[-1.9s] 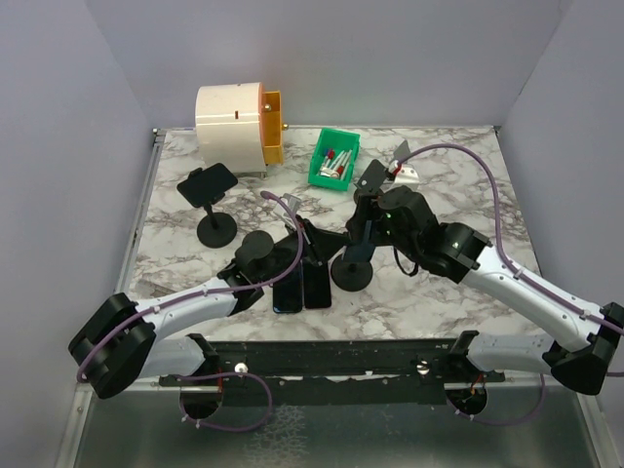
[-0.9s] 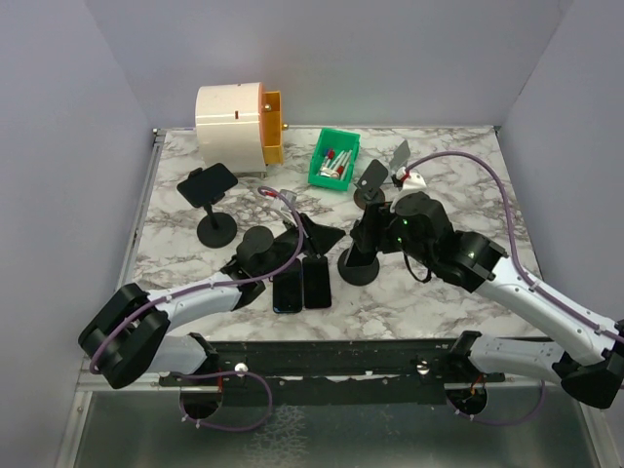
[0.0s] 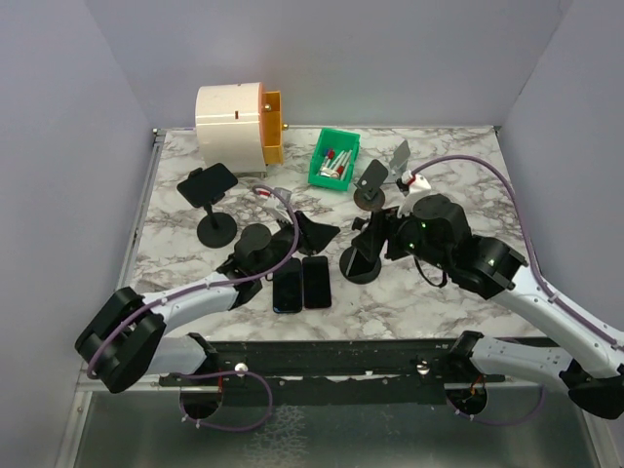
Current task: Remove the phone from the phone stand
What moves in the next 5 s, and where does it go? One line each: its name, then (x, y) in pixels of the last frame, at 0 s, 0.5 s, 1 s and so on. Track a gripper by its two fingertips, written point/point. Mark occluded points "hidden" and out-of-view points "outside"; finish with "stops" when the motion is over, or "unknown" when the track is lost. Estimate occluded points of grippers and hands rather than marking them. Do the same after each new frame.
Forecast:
black phone: (365, 251) (370, 240) (362, 227) (354, 215) (346, 202) (346, 202) (346, 202) (345, 201) (340, 195) (332, 196) (322, 219)
robot's left gripper: (334, 226)/(339, 228) (307, 206)/(327, 223) (320, 201)/(339, 229) (320, 196)/(337, 219) (334, 204)/(344, 217) (338, 206)/(346, 215) (344, 210)/(345, 211) (344, 211)/(345, 211) (341, 209)/(341, 209) (326, 209)/(326, 209) (320, 239)/(320, 239)
robot's right gripper: (355, 239)/(381, 232) (361, 227)/(385, 214) (346, 209)/(371, 197) (333, 192)/(359, 183) (332, 193)/(358, 185) (331, 193)/(358, 185) (331, 193)/(358, 185) (331, 193)/(357, 185) (326, 197)/(357, 187) (341, 206)/(370, 191) (372, 224)/(403, 214)

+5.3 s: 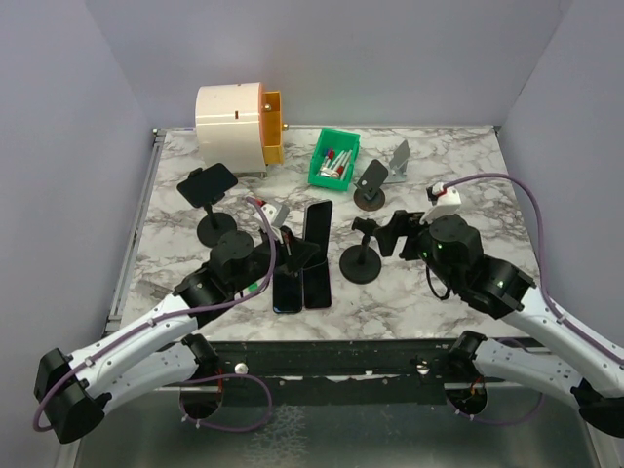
black phone: (316, 233) (305, 233) (306, 247) (306, 251) (305, 251) (304, 252) (303, 253) (302, 255) stops
black round-base clamp stand: (362, 252) (362, 252) (362, 252) (362, 250) (363, 243) (363, 236) (378, 218) (401, 193) (419, 189) (433, 198) (431, 184)
robot's left gripper: (318, 245)/(318, 245) (308, 246)/(308, 246) (310, 260)/(310, 260) (310, 261)/(310, 261) (310, 262)/(310, 262) (309, 262)/(310, 262) (307, 263)/(307, 263) (305, 265)/(305, 265) stops
robot's right gripper: (376, 229)/(406, 227) (373, 233)/(396, 233) (373, 231)/(399, 231) (376, 233)/(391, 233) (380, 231)/(386, 231) (386, 227)/(390, 227) (379, 196)/(383, 195) (417, 156)/(421, 157) (460, 163)/(463, 164) (466, 178)/(469, 180) (461, 164)/(464, 166)

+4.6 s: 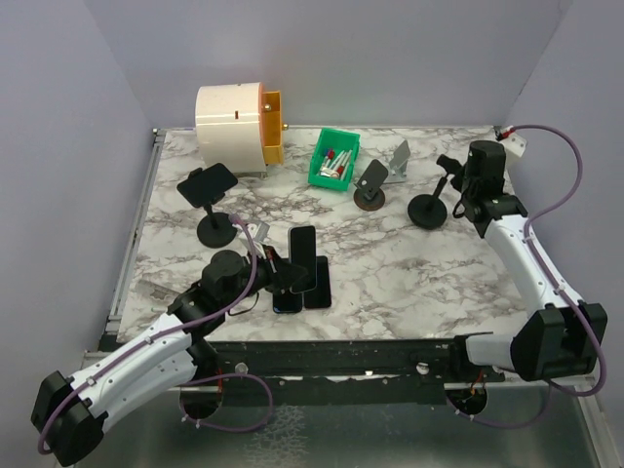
black phone: (302, 259) (302, 258) (301, 257) (300, 256) (301, 256) (310, 248) (319, 245) (323, 247) (326, 247) (341, 246) (357, 281)
black round-base clamp stand: (431, 194) (431, 181) stops
robot's left gripper: (306, 270)/(306, 270) (305, 268)/(305, 269) (305, 268)/(305, 268) (305, 268)/(305, 268) (304, 267)/(305, 267) (312, 258)/(313, 258) (326, 256)/(326, 256) (327, 259)/(327, 259) (325, 260)/(327, 264) (298, 247)/(310, 266) (282, 234)/(304, 251)
robot's right gripper: (464, 173)/(467, 174) (460, 161)/(463, 163) (458, 152)/(461, 154) (454, 154)/(461, 157) (446, 142)/(471, 155) (387, 194)/(397, 187) (342, 247)/(339, 237) (332, 249)/(330, 245) (328, 250)/(328, 250) (345, 246)/(346, 245) (359, 279)/(360, 279)

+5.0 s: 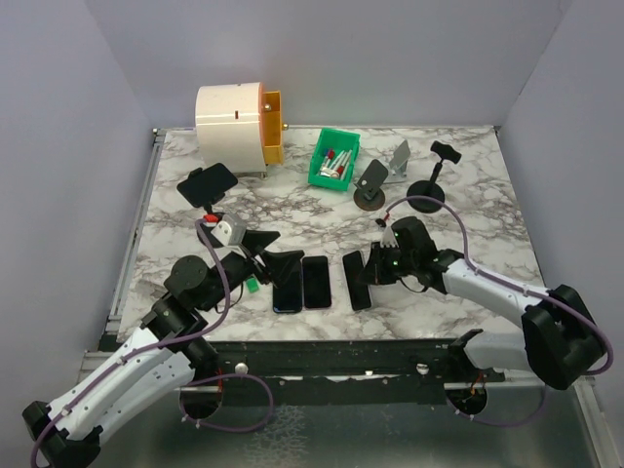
black phone: (357, 281) (351, 280) (345, 279) stops
robot's left gripper: (282, 234)/(304, 251) (282, 236)/(303, 253) (282, 237)/(304, 254) (283, 237)/(305, 255) (283, 237)/(305, 255) (284, 238)/(305, 255) (284, 238)/(305, 255) (284, 238)/(306, 256) (277, 234)/(300, 250) (234, 177)/(272, 177) (210, 210)/(241, 196)
robot's right gripper: (359, 279)/(360, 279) (352, 276)/(353, 276) (347, 279)/(348, 279) (346, 279)/(349, 280) (346, 278)/(356, 282) (353, 276)/(364, 280) (355, 278)/(362, 280) (351, 279)/(358, 281) (353, 262)/(364, 265) (375, 222)/(388, 221) (379, 235)/(393, 234)

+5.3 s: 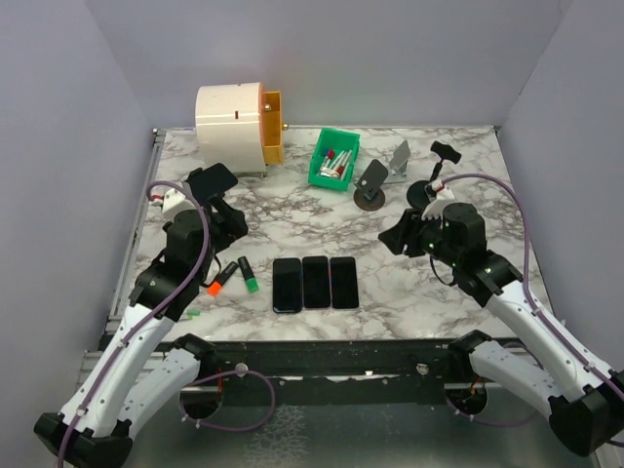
black phone: (207, 184) (207, 184) (207, 184) (207, 184) (207, 184) (207, 184) (207, 185) (209, 186) (218, 180) (254, 169) (293, 168)
black round-base clamp stand: (214, 213) (214, 213) (214, 213) (214, 213) (214, 213) (214, 213) (213, 214) (213, 217) (218, 214) (254, 200) (291, 197)
robot's left gripper: (212, 229)/(241, 213) (190, 224)/(214, 203) (187, 205)/(203, 185) (193, 203)/(201, 189) (198, 197)/(201, 192) (198, 199)/(202, 191) (198, 194)/(199, 192) (202, 191)/(202, 191) (209, 185)/(209, 185) (240, 167)/(240, 167) (291, 167)/(291, 167)
robot's right gripper: (380, 235)/(393, 234) (381, 235)/(395, 234) (379, 237)/(392, 236) (378, 238)/(391, 236) (376, 240)/(389, 238) (376, 240)/(389, 238) (375, 240)/(388, 238) (375, 240)/(388, 238) (376, 240)/(389, 238) (378, 239)/(390, 236) (392, 234)/(406, 230)

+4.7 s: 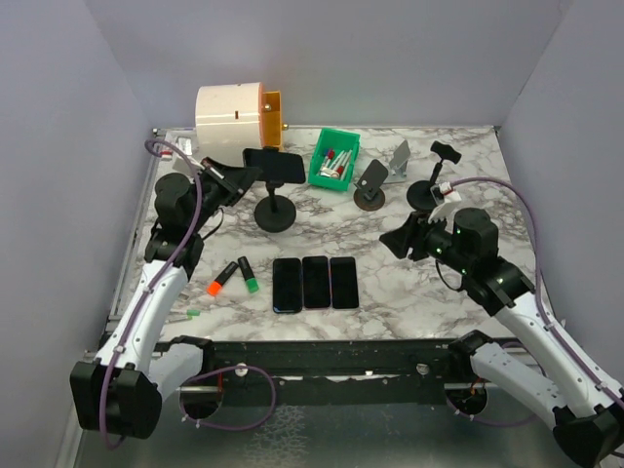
black phone: (274, 166) (306, 169) (335, 172) (338, 174) (339, 178) (342, 184) stops
black round-base clamp stand: (275, 196) (303, 198) (327, 200) (330, 201) (330, 204) (332, 208) stops
robot's left gripper: (260, 168)/(260, 168) (301, 165)/(301, 165) (319, 168)/(319, 168) (322, 170)/(322, 170) (322, 175)/(322, 175) (322, 179)/(322, 179) (320, 177)/(325, 172) (303, 182)/(311, 179) (303, 191)/(314, 189) (313, 188)/(319, 187) (317, 182)/(319, 181)
robot's right gripper: (381, 236)/(394, 234) (399, 233)/(413, 228) (401, 235)/(414, 230) (397, 238)/(410, 233) (397, 238)/(410, 233) (395, 237)/(408, 233) (392, 234)/(405, 230) (374, 218)/(393, 219) (365, 199)/(380, 207) (364, 197)/(373, 205) (357, 198)/(360, 203)

